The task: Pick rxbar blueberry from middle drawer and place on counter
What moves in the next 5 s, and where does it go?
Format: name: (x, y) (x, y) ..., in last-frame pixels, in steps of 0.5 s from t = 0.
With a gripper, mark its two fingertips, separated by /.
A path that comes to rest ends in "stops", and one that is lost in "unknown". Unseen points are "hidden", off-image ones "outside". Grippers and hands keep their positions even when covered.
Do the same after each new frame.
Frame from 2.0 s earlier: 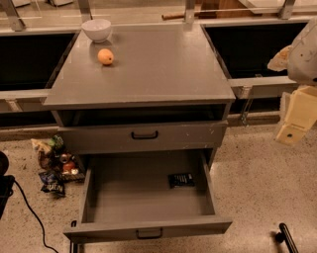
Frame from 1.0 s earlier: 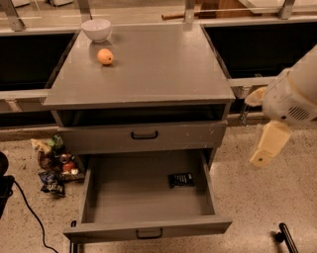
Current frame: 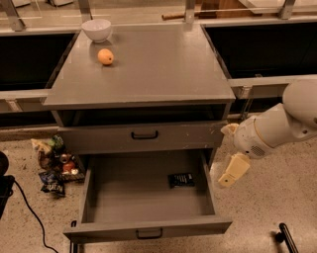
robot gripper with yellow fingers: (221, 130)/(220, 184) (207, 144)/(201, 195) (194, 159)/(187, 207) (193, 163)/(183, 207) (190, 166)/(180, 207) (184, 163)/(175, 202) (179, 161)/(170, 198) (178, 163)/(168, 199) (177, 165)/(166, 200) (178, 165)/(167, 200) (180, 166)/(171, 202)

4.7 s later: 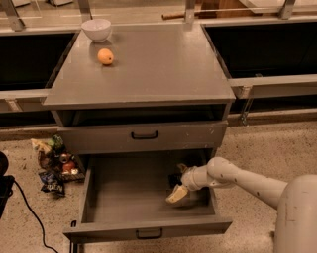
dark blue rxbar snack bar: (181, 180) (181, 180) (181, 180) (181, 180) (181, 181) (181, 181) (181, 179) (182, 177) (181, 177) (176, 175) (176, 174)
robot gripper with yellow fingers: (178, 166)/(167, 201) (181, 166)/(172, 202) (182, 167)/(175, 203) (182, 169)/(175, 200) (180, 171)/(175, 196) (178, 173)/(175, 190) (178, 173)/(175, 186) (179, 170)/(176, 184) (178, 169)/(176, 184) (173, 167)/(173, 183) (171, 166)/(172, 182)

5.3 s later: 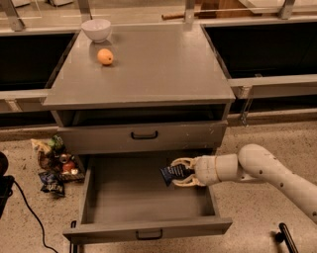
dark blue rxbar snack bar: (176, 173) (184, 164) (189, 155) (191, 147) (193, 124) (192, 116) (187, 92) (181, 76) (179, 71) (175, 66) (170, 60)
robot gripper with yellow fingers: (171, 165)/(172, 181) (178, 154)/(181, 173) (183, 145)/(186, 165) (186, 137)/(189, 157) (187, 113)/(191, 134) (186, 105)/(190, 126) (183, 82)/(186, 102) (177, 66)/(181, 87) (174, 60)/(179, 82) (170, 55)/(176, 76) (165, 49)/(170, 70)

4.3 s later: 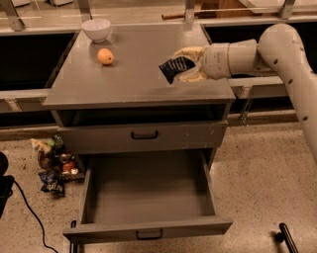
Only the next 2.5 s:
dark blue rxbar snack bar: (177, 68) (171, 62) (166, 56) (162, 52) (162, 54) (162, 56)
robot gripper with yellow fingers: (172, 57)/(177, 78) (167, 51)/(172, 72) (161, 46)/(167, 65) (157, 42)/(163, 61) (158, 44)/(164, 63) (158, 46)/(165, 66)

